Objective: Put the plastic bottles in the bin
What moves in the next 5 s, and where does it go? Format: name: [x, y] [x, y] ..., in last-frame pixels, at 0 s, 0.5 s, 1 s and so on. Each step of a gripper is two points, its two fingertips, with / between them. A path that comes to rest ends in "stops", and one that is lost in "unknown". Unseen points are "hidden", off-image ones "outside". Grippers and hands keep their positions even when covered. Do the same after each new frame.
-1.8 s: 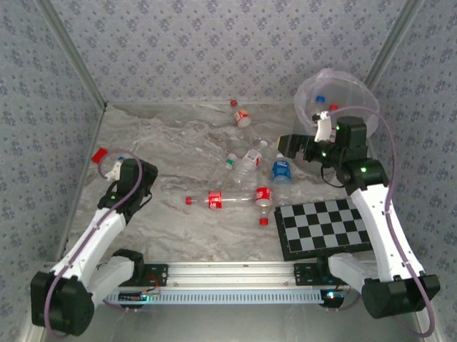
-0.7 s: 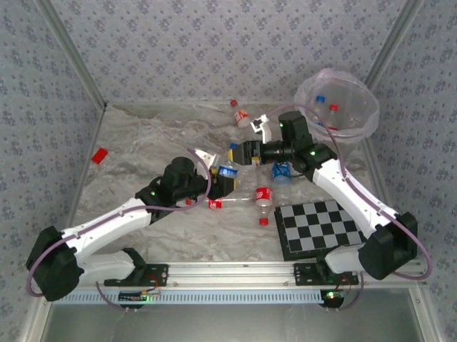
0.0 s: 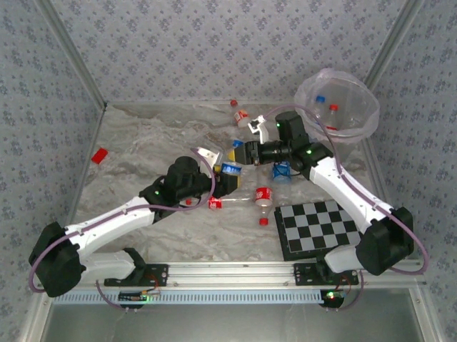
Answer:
blue-capped bottle with blue label: [231, 169] [278, 125] [295, 124] [310, 125] [322, 125] stops
robot's left gripper: [230, 172]/[239, 177] [216, 168]/[234, 177] [205, 175]/[224, 182] [197, 178]/[217, 184] [200, 182]/[220, 187] [204, 180]/[224, 185] [211, 174]/[232, 179] [218, 140]/[237, 138] [238, 138]/[255, 129] [243, 139]/[256, 131] [238, 131]/[247, 126]
robot's right gripper: [231, 155]/[237, 155] [287, 106]/[296, 107] [343, 81]/[357, 83] [325, 116]/[336, 117] [321, 128]/[331, 131] [320, 123]/[339, 128] [329, 104]/[355, 111] [322, 111]/[350, 119] [309, 135]/[336, 142] [316, 139]/[342, 147] [314, 148]/[339, 156]

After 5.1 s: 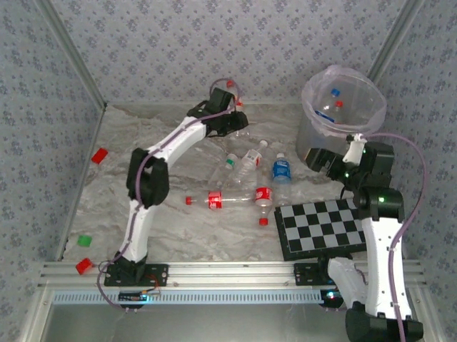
red-capped bottle with orange label: [236, 110] [225, 133] [226, 165] [240, 167] [254, 161] [315, 112] [341, 109] [339, 118] [332, 127] [329, 130] [328, 129]
robot's left gripper: [235, 128]/[244, 124] [216, 165]/[224, 167] [215, 185]/[222, 190] [228, 189]/[235, 194] [233, 186]/[245, 196] [225, 180]/[243, 193] [214, 187]/[234, 198] [210, 188]/[230, 198] [206, 193]/[227, 203] stops
robot's right gripper: [311, 153]/[334, 161] [285, 148]/[298, 154] [231, 150]/[246, 152] [240, 150]/[250, 151] [255, 147]/[262, 148] [328, 86]/[341, 87] [359, 78]/[372, 80] [343, 103]/[354, 105] [327, 117]/[336, 119] [323, 115]/[335, 119] [332, 103]/[360, 113]

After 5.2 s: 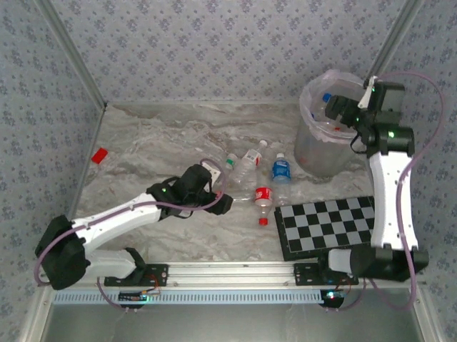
cola bottle with red label: [223, 199] [223, 199] [223, 199] [224, 199] [228, 197] [228, 199] [228, 199] [228, 199] [228, 199] [245, 181] [287, 133]
robot's left gripper: [207, 191]/[228, 200] [187, 188]/[211, 188] [174, 216]/[183, 198] [191, 209]/[198, 192] [205, 200]/[208, 193] [183, 184]/[184, 180] [150, 202]/[155, 185] [132, 203]/[142, 185] [133, 203]/[144, 186] [134, 206]/[145, 189] [136, 207]/[146, 190]
robot's right gripper: [334, 104]/[363, 115] [310, 139]/[332, 149] [307, 143]/[328, 153] [309, 148]/[331, 158] [302, 149]/[323, 157] [277, 164]/[295, 164] [224, 190]/[238, 172] [201, 205]/[206, 185] [200, 208]/[203, 193] [197, 197]/[199, 190] [212, 116]/[218, 108]

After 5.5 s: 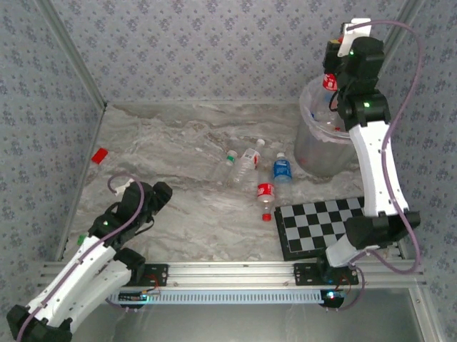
blue-capped bottle with blue label: [318, 123] [318, 123] [315, 130] [313, 137] stops
red-capped bottle with orange label: [328, 128] [328, 128] [328, 135] [328, 141] stops
cola bottle with red label: [329, 86] [326, 104] [324, 115] [321, 126] [326, 138] [329, 140] stops
translucent bin with plastic liner: [338, 123] [338, 123] [338, 128] [338, 134] stops
robot's left gripper: [153, 203]/[166, 189] [152, 201]/[165, 188] [156, 202]/[169, 189] [169, 197]/[185, 187] [175, 194]/[192, 185] [181, 191]/[198, 183] [185, 193]/[202, 186] [189, 190]/[206, 184] [199, 177]/[217, 174] [212, 174]/[229, 175] [213, 177]/[225, 178]
robot's right gripper: [336, 42]/[347, 42] [335, 70]/[344, 72] [330, 94]/[338, 96] [326, 99]/[333, 101] [324, 105]/[347, 113] [332, 104]/[347, 109] [314, 100]/[324, 102] [321, 124]/[327, 125] [328, 112]/[349, 118] [311, 134]/[331, 140] [305, 148]/[324, 154]

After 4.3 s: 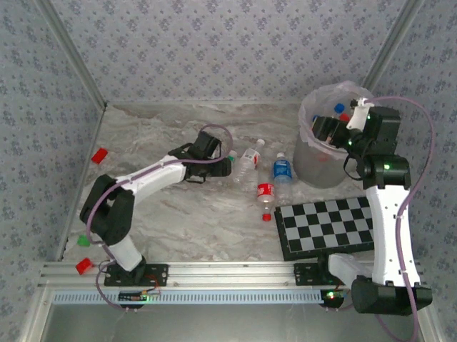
blue-capped bottle with blue label: [313, 139] [313, 139] [313, 139] [313, 139] [313, 139] [313, 139] [313, 139] [312, 138] [310, 135] stops
red-capped bottle with orange label: [328, 139] [328, 139] [328, 139] [328, 139] [328, 139] [328, 139] [328, 139] [327, 138] [322, 135] [318, 132] [323, 133]
cola bottle with red label: [332, 141] [332, 141] [332, 141] [332, 141] [332, 141] [332, 141] [332, 141] [331, 141] [327, 141] stops
clear bottle with green neck band: [224, 170] [224, 167] [213, 165] [240, 171] [252, 166] [307, 138] [350, 119] [346, 133] [338, 136] [329, 135] [327, 138]
translucent bin with plastic liner: [338, 135] [338, 135] [338, 135] [338, 135] [338, 135] [338, 135] [338, 135] [337, 134] [332, 132] stops
robot's left gripper: [209, 169]/[226, 168] [214, 177]/[227, 178] [205, 174]/[217, 176] [231, 180]/[242, 185] [235, 178]/[246, 183] [224, 172]/[246, 182] [214, 182]/[236, 190] [215, 185]/[236, 192] [213, 189]/[236, 197] [216, 189]/[238, 197] [222, 177]/[243, 183]
robot's right gripper: [319, 121]/[340, 127] [309, 144]/[329, 149] [279, 149]/[294, 151] [244, 149]/[260, 150] [247, 151]/[257, 153] [278, 123]/[285, 124] [360, 86]/[372, 89] [350, 117]/[360, 119] [337, 121]/[346, 123] [332, 122]/[342, 124] [331, 118]/[353, 124]

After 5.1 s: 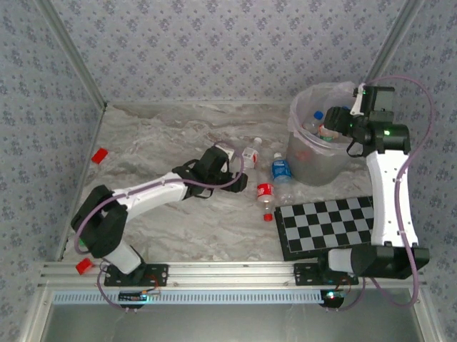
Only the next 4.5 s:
white-capped bottle with white and red label: [248, 162] [248, 162] [247, 160] [228, 148] [218, 157] [214, 160] [213, 160] [217, 155] [258, 137] [325, 110]
robot's left gripper: [222, 174]/[243, 180] [232, 171]/[249, 177] [235, 176]/[245, 179] [217, 169]/[227, 173] [207, 184]/[216, 188] [205, 187]/[213, 192] [204, 186]/[212, 191] [204, 185]/[214, 190] [194, 182]/[215, 192] [202, 185]/[222, 193]
robot's right gripper: [332, 118]/[354, 124] [314, 137]/[337, 143] [302, 155]/[321, 159] [275, 150]/[291, 152] [229, 137]/[246, 140] [216, 141]/[227, 143] [218, 139]/[230, 141] [213, 143]/[221, 145] [278, 89]/[287, 90] [338, 84]/[351, 85]

